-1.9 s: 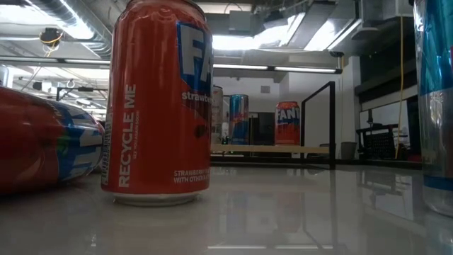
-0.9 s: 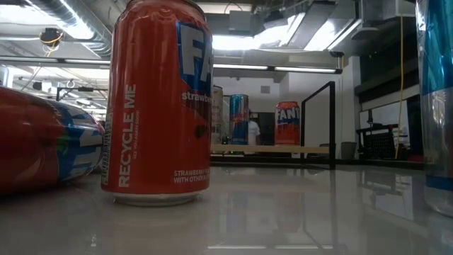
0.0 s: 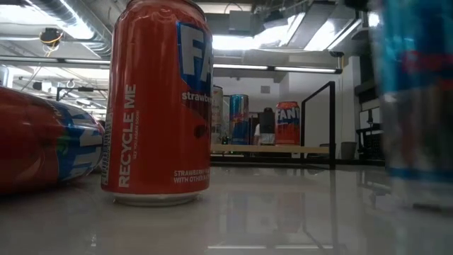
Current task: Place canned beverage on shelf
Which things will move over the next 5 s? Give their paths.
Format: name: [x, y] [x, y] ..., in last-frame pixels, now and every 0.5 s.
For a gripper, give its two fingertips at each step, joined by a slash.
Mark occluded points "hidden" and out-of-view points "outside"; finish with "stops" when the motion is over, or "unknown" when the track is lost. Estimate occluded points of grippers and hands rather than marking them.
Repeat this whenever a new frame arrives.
blue and silver Red Bull can: [422, 91] [291, 70] [246, 68] [247, 93] [241, 111] [241, 114] [240, 115] stops
robot's right gripper: outside/[390, 53] [297, 40]/[279, 57] [249, 48]/[243, 55] [249, 77]/[245, 82] [244, 95]/[240, 99] [244, 99]/[239, 102] [242, 99]/[237, 102] stops

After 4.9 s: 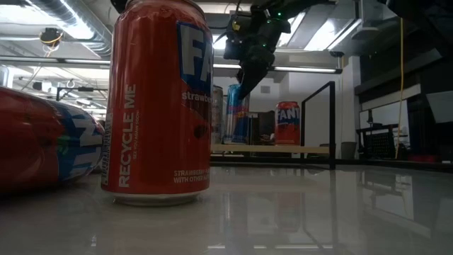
robot's right gripper: [239, 98]/[237, 102] [239, 98]/[236, 102] [245, 96]/[241, 101] [258, 77]/[256, 84] [251, 65]/[245, 73] [237, 72]/[232, 81] [239, 102]/[236, 105] [241, 107]/[240, 109] [241, 107]/[239, 109] [251, 97]/[246, 110] [250, 91]/[241, 106]

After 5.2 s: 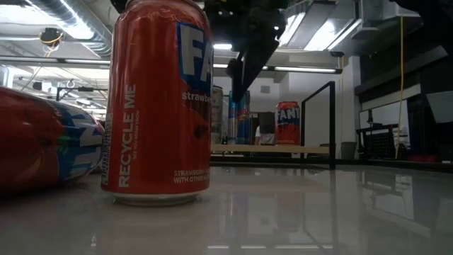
robot's right gripper: [245, 87]/[234, 102] [253, 71]/[233, 88] [233, 62]/[216, 79] [201, 22]/[184, 47] outside outside outside outside outside outside [213, 52]/[115, 34]

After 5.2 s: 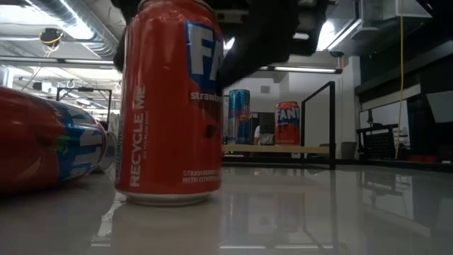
red strawberry Fanta can: [171, 102] [165, 102] [159, 104] [150, 109] [149, 116] [152, 119] stops
robot's right gripper: [219, 80]/[122, 65] [204, 101]/[130, 96] [196, 101]/[134, 97] [166, 106]/[142, 109] [155, 118]/[155, 113] [155, 118]/[157, 114] [155, 118]/[156, 114] [155, 118]/[155, 115] [155, 119]/[157, 113] [155, 119]/[157, 114] [156, 123]/[159, 116]

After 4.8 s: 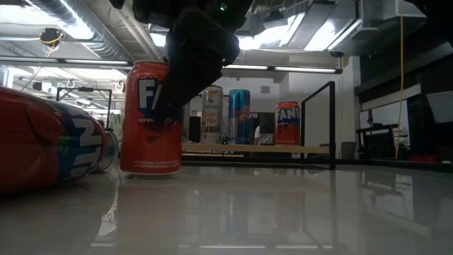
red strawberry Fanta can: [153, 120] [152, 120] [151, 120] [150, 120] [149, 120] [150, 120] [152, 120] [154, 120] [157, 119] [190, 120] [207, 99]
robot's right gripper: [156, 120]/[157, 114] [160, 123]/[157, 114] [154, 81]/[140, 72] [160, 77]/[128, 65] [168, 65]/[136, 73] [165, 71]/[129, 79] [167, 96]/[122, 98] [165, 98]/[125, 102] [160, 102]/[135, 109] [187, 103]/[166, 109] [199, 85]/[182, 95]

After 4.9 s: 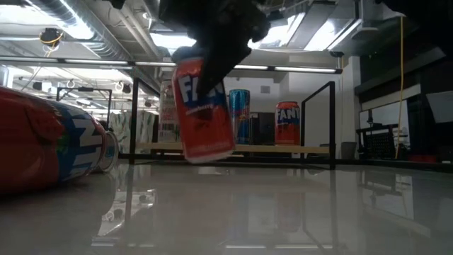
red strawberry Fanta can: [204, 110] [220, 51] [258, 28] [269, 53] [272, 75] [279, 78] [285, 79] [284, 69] [283, 58] [298, 43] [284, 60]
robot's left gripper: outside outside outside outside outside outside [173, 2]/outside [202, 16]/[202, 6] [240, 48]/[245, 42] [241, 55]/[245, 50] [240, 55]/[245, 50]
robot's right gripper: [198, 92]/[180, 101] [216, 32]/[198, 49] [256, 6]/[239, 27] [266, 40]/[254, 58] [264, 64]/[256, 77] [271, 67]/[265, 80] [276, 69]/[271, 82] [264, 73]/[261, 82] [268, 55]/[264, 66] [301, 31]/[297, 42] [274, 36]/[270, 47]

